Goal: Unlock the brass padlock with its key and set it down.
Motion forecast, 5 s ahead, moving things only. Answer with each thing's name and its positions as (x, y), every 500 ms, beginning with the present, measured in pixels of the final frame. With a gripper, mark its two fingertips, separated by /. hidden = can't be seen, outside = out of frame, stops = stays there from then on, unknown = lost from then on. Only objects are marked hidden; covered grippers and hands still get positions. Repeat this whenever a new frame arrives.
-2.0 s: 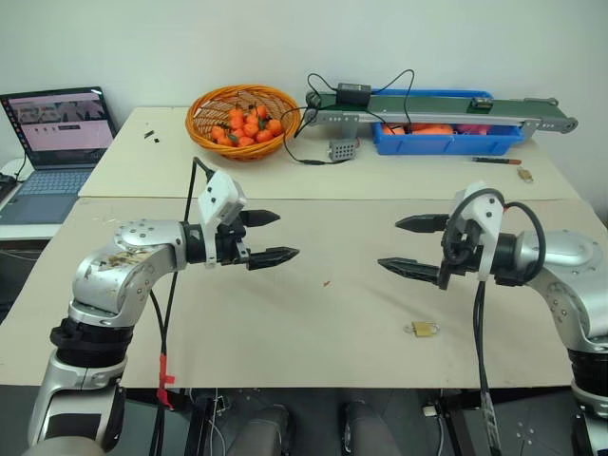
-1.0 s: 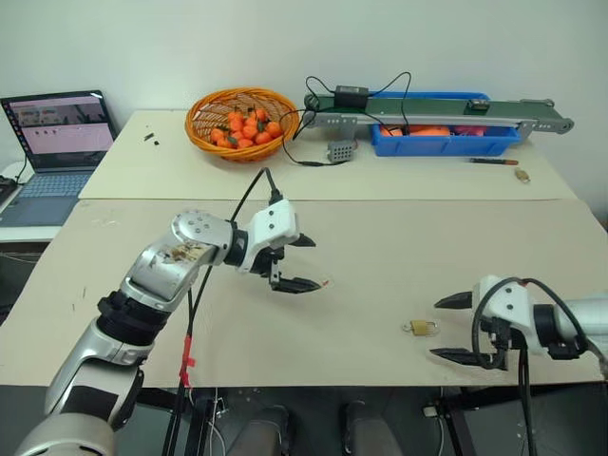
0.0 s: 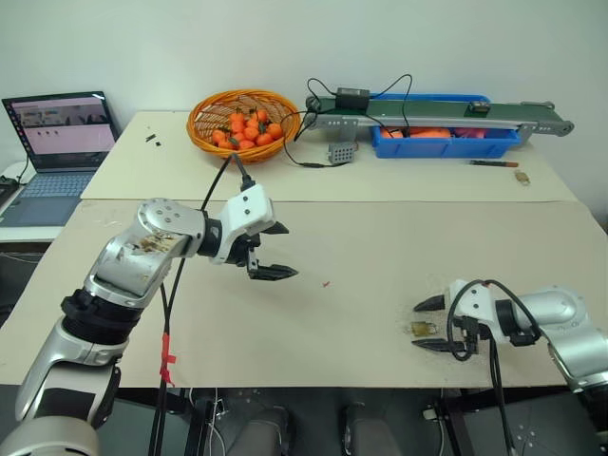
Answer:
brass padlock: (426, 329) (409, 311) (366, 267) (343, 233) (354, 221) (360, 213) (365, 207) (368, 202) (383, 188) (368, 193) (368, 198)
small silver key: (409, 329) (391, 309) (349, 266) (325, 231) (336, 219) (342, 212) (347, 205) (350, 201) (365, 186) (350, 190) (351, 196)
left gripper: (290, 232)/(298, 273) (289, 225)/(300, 263) (288, 216)/(306, 249) (302, 201)/(313, 202) (329, 204)/(340, 199) (341, 202)/(352, 196) (340, 201)/(350, 195) (346, 200)/(353, 196) (340, 212)/(349, 208) (339, 210)/(348, 206) (321, 214)/(330, 209)
right gripper: (412, 310)/(410, 342) (397, 303)/(395, 319) (355, 260)/(352, 276) (331, 223)/(328, 243) (342, 211)/(338, 231) (348, 203)/(345, 224) (352, 197)/(349, 218) (355, 193)/(351, 213) (371, 178)/(366, 199) (356, 182)/(351, 203) (357, 188)/(351, 208)

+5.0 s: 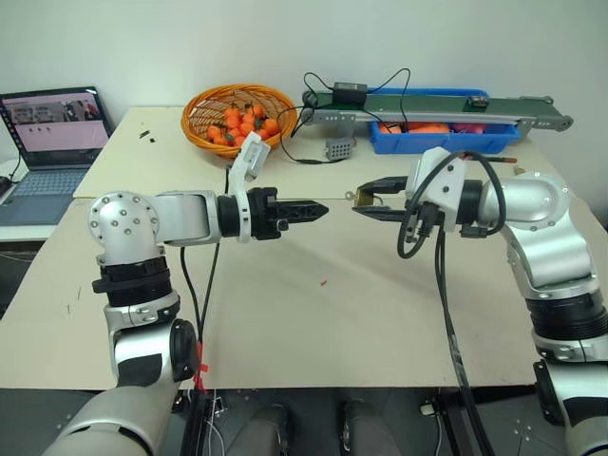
brass padlock: (368, 198) (364, 203) (362, 204) (359, 215) (359, 212) (357, 212) (354, 213) (353, 211) (352, 208) (351, 204) (358, 235)
small silver key: (351, 196) (347, 200) (347, 200) (346, 213) (344, 209) (342, 210) (340, 211) (338, 208) (337, 205) (335, 201) (342, 233)
left gripper: (321, 214)/(330, 209) (327, 221)/(335, 217) (330, 222)/(338, 218) (342, 219)/(350, 214) (338, 218)/(346, 212) (335, 217)/(342, 211) (335, 215)/(342, 209) (334, 215)/(341, 209) (329, 220)/(337, 215) (325, 225)/(332, 220) (318, 239)/(326, 236)
right gripper: (357, 188)/(351, 208) (354, 193)/(348, 213) (355, 195)/(347, 212) (351, 207)/(345, 222) (351, 204)/(345, 220) (349, 203)/(342, 221) (345, 204)/(339, 221) (345, 203)/(338, 220) (344, 199)/(337, 217) (343, 195)/(336, 213) (348, 225)/(345, 243)

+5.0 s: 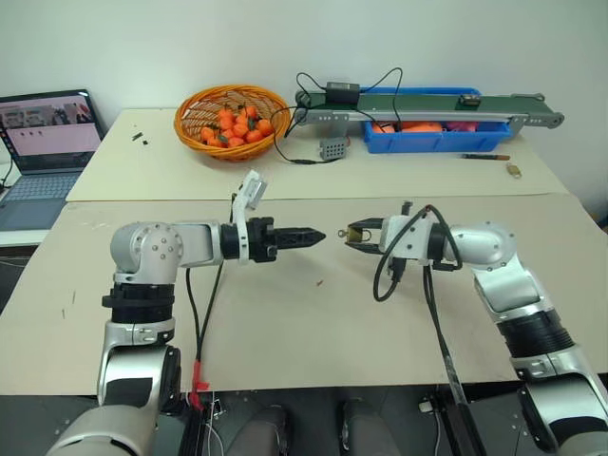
brass padlock: (358, 235) (354, 231) (348, 225) (349, 224) (351, 221) (349, 225) (351, 217) (357, 216) (353, 214) (348, 214) (348, 214)
small silver key: (342, 233) (338, 231) (332, 224) (333, 224) (334, 221) (333, 225) (333, 215) (340, 214) (337, 213) (331, 213) (331, 213)
left gripper: (318, 239)/(326, 236) (326, 241)/(333, 237) (331, 227)/(338, 222) (334, 225)/(336, 223) (336, 222)/(338, 220) (332, 226)/(333, 228) (329, 250)/(331, 252) (328, 237)/(335, 234) (335, 219)/(345, 214) (340, 218)/(351, 212) (343, 215)/(347, 212)
right gripper: (348, 225)/(345, 243) (344, 221)/(341, 240) (335, 216)/(333, 235) (337, 216)/(334, 235) (339, 212)/(336, 232) (337, 216)/(335, 236) (339, 206)/(335, 225) (345, 205)/(341, 224) (341, 203)/(337, 223) (334, 202)/(332, 223) (334, 202)/(332, 223)

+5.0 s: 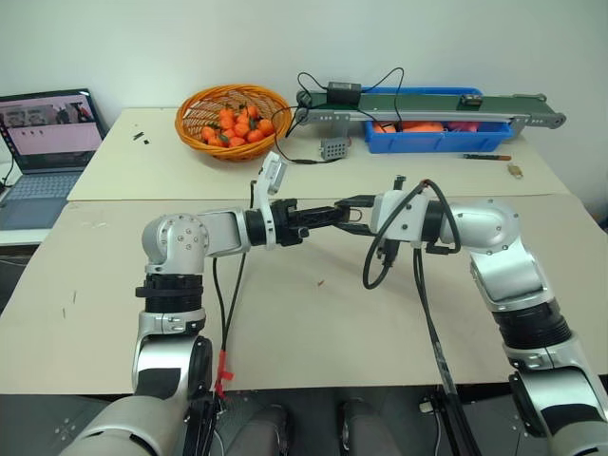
brass padlock: (348, 214) (348, 215) (338, 212) (334, 210) (341, 216) (345, 219) (349, 221) stops
small silver key: (331, 213) (331, 214) (321, 211) (317, 210) (324, 215) (328, 218) (332, 220) stops
left gripper: (343, 215)/(347, 212) (343, 216)/(346, 213) (333, 213)/(336, 210) (330, 210)/(333, 207) (335, 216)/(338, 213) (340, 219)/(343, 217) (344, 221)/(347, 219) stops
right gripper: (334, 202)/(332, 223) (334, 195)/(328, 232) (393, 206)/(381, 244) (382, 227)/(378, 235) (368, 223)/(368, 225) (363, 220)/(363, 222) (359, 217)/(359, 219) (355, 215)/(355, 217) (358, 213)/(358, 215) (362, 208)/(362, 210) (372, 218)/(372, 220)

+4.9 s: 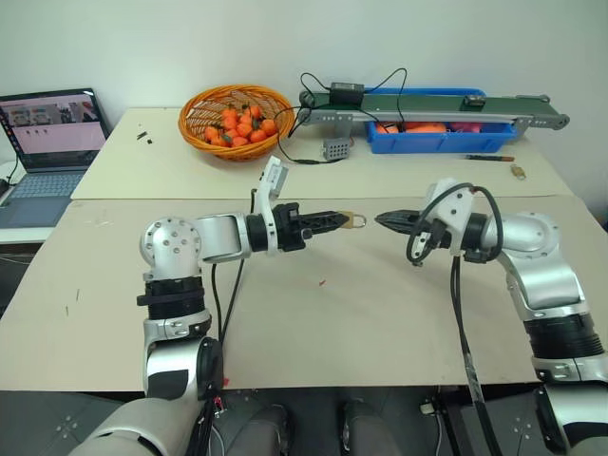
brass padlock: (351, 220) (349, 219) (350, 219) (351, 216) (351, 216) (340, 221) (329, 243) (338, 264) (340, 270) stops
small silver key: (334, 219) (332, 219) (332, 219) (333, 219) (333, 219) (323, 224) (314, 245) (325, 265) stops
left gripper: (347, 220)/(350, 218) (344, 219)/(347, 218) (344, 219)/(347, 218) (346, 219)/(349, 218) (346, 219)/(349, 218) (336, 225)/(338, 223) (326, 245)/(329, 243) (336, 265)/(338, 263) (331, 263)/(338, 258) (303, 243)/(311, 238) (266, 247)/(277, 273)
right gripper: (374, 218)/(374, 219) (361, 221)/(361, 223) (357, 221)/(357, 224) (361, 207)/(361, 209) (363, 205)/(363, 207) (382, 190)/(382, 193) (388, 186)/(388, 189) (385, 192)/(385, 195) (386, 195)/(386, 198) (388, 193)/(388, 195) (401, 227)/(401, 230)

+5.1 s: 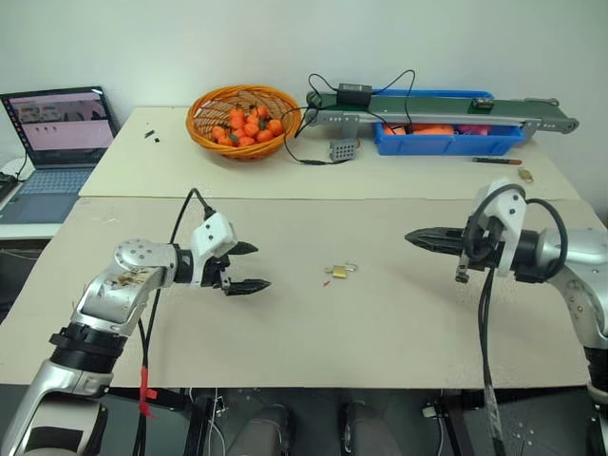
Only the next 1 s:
left gripper: (258, 249)/(271, 283) (272, 234)/(286, 272) (276, 236)/(289, 274)
right gripper: (405, 236)/(405, 238) (408, 225)/(397, 240) (403, 227)/(388, 263)

